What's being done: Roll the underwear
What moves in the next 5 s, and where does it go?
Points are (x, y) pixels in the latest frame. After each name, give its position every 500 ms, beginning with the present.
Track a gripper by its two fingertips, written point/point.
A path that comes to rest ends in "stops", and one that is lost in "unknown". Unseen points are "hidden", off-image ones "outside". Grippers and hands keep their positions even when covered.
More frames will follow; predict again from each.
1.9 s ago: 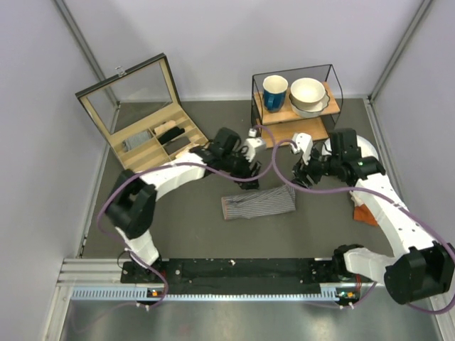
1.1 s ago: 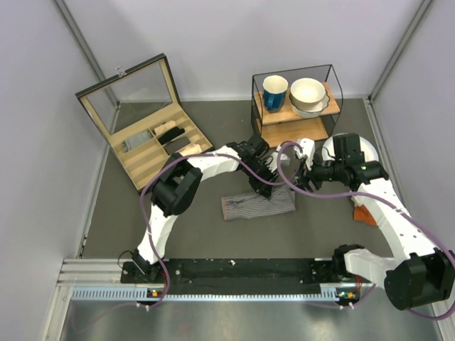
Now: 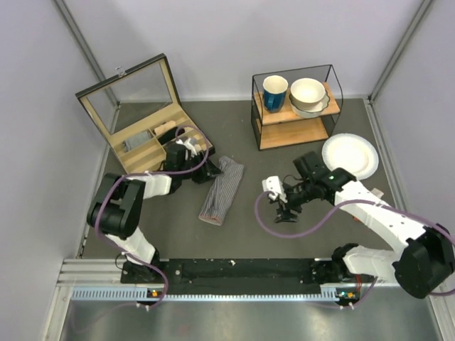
gray striped underwear: (222, 190) (222, 190) (222, 190) (223, 193) (225, 196) (238, 203) (250, 209) stops
robot's left gripper: (217, 175)/(223, 172) (184, 159)/(200, 158) (151, 166)/(176, 167) (148, 167)/(173, 169) (150, 168)/(175, 171) (180, 170)/(198, 184) (222, 204)/(227, 228) (244, 220)/(249, 245) (219, 188)/(236, 208) (211, 185)/(229, 204) (214, 172)/(233, 188)
robot's right gripper: (274, 221)/(270, 203) (237, 231)/(233, 215) (216, 229)/(215, 213) (212, 221)/(211, 216) (225, 223)/(225, 220) (263, 235)/(262, 233) stops

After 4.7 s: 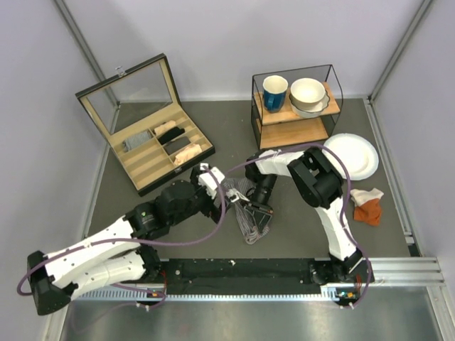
robot's left gripper: (213, 183)/(231, 202) (213, 172)/(231, 185) (214, 173)/(230, 183) (226, 182)/(236, 192) (225, 206)/(225, 224) (223, 197)/(229, 212) (228, 170)/(238, 177) (206, 149)/(218, 152) (182, 151)/(202, 170) (226, 198)/(227, 225) (253, 233)/(253, 255)

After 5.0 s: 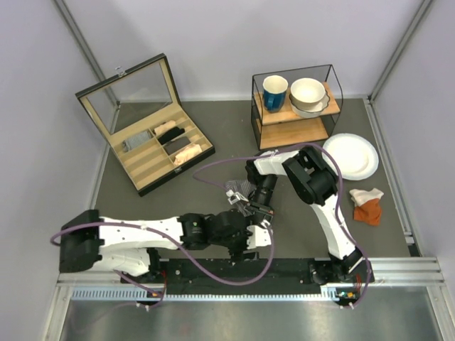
gray striped underwear: (250, 209) (250, 209) (252, 208) (256, 207) (252, 205) (252, 204) (251, 202) (247, 195) (246, 194) (248, 196) (249, 198)
robot's left gripper: (253, 233)/(254, 255) (254, 233)/(256, 248) (256, 237)/(256, 237) (256, 235)/(256, 235) (251, 229)/(251, 229) (250, 227)/(250, 227) (250, 224)/(250, 224) (233, 198)/(235, 198) (210, 186)/(221, 198) (231, 210)/(235, 231) (246, 226)/(247, 246)
robot's right gripper: (263, 236)/(263, 236) (263, 236)/(263, 236) (265, 233)/(264, 231) (277, 209)/(276, 204) (287, 215)/(284, 189) (267, 237)/(260, 226) (265, 231)/(258, 220) (260, 220)/(256, 213) (259, 215)/(258, 212) (266, 224)/(266, 223) (271, 231)/(271, 230)

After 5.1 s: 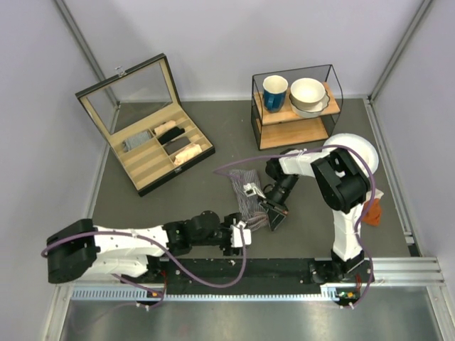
gray striped underwear: (249, 198) (249, 198) (249, 197) (251, 197) (250, 194) (248, 192) (250, 198) (257, 211) stops
robot's left gripper: (247, 225)/(248, 245) (250, 218)/(252, 234) (249, 223)/(250, 225) (250, 219)/(250, 220) (251, 216)/(252, 216) (232, 198)/(240, 203) (204, 184)/(218, 198) (231, 208)/(237, 232) (256, 217)/(258, 239) (261, 231)/(261, 231) (253, 223)/(253, 223)
robot's right gripper: (271, 231)/(271, 230) (271, 230)/(271, 229) (275, 212)/(274, 206) (277, 238)/(268, 219) (264, 224)/(258, 212) (259, 210)/(257, 206) (263, 222)/(262, 220) (268, 230)/(268, 229) (271, 232)/(270, 231) (272, 231)/(271, 230) (278, 214)/(277, 205)

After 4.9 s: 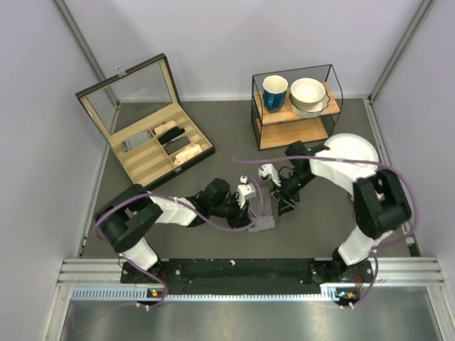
robot's left gripper: (253, 224)/(253, 224) (254, 222)/(254, 222) (251, 218)/(253, 219) (226, 194)/(231, 202) (253, 216)/(254, 233) (258, 221)/(258, 226) (260, 221)/(260, 221) (263, 217)/(263, 217) (263, 216)/(264, 216) (246, 202)/(249, 206) (240, 208)/(243, 217)
robot's right gripper: (277, 215)/(277, 208) (274, 234)/(267, 217) (265, 219)/(263, 214) (267, 217)/(266, 213) (269, 224)/(269, 223) (270, 226)/(270, 224) (283, 209)/(283, 202) (288, 223)/(285, 200) (275, 227)/(268, 211) (269, 214)/(268, 209) (270, 212)/(269, 208)

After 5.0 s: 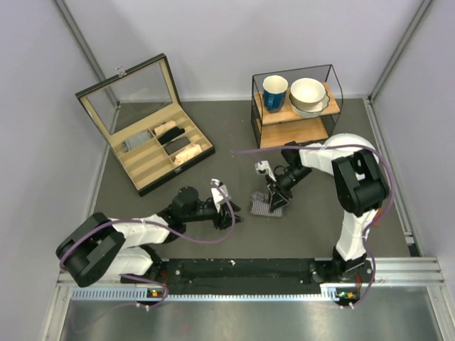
gray striped underwear: (267, 205) (274, 215) (274, 216) (274, 216) (273, 217) (270, 217) (251, 206) (205, 164) (158, 140) (146, 144) (144, 145)
robot's left gripper: (241, 210)/(244, 219) (259, 206)/(261, 216) (265, 207)/(267, 218) (269, 204)/(272, 220) (272, 214)/(272, 218) (267, 217)/(267, 220) (251, 203)/(252, 207) (194, 158)/(198, 161) (146, 138)/(152, 140) (140, 145)/(145, 147) (140, 150)/(144, 152)
robot's right gripper: (270, 212)/(269, 209) (276, 219)/(276, 218) (276, 219)/(276, 218) (276, 219)/(276, 218) (277, 219)/(277, 218) (284, 217)/(284, 211) (290, 209)/(291, 202) stops

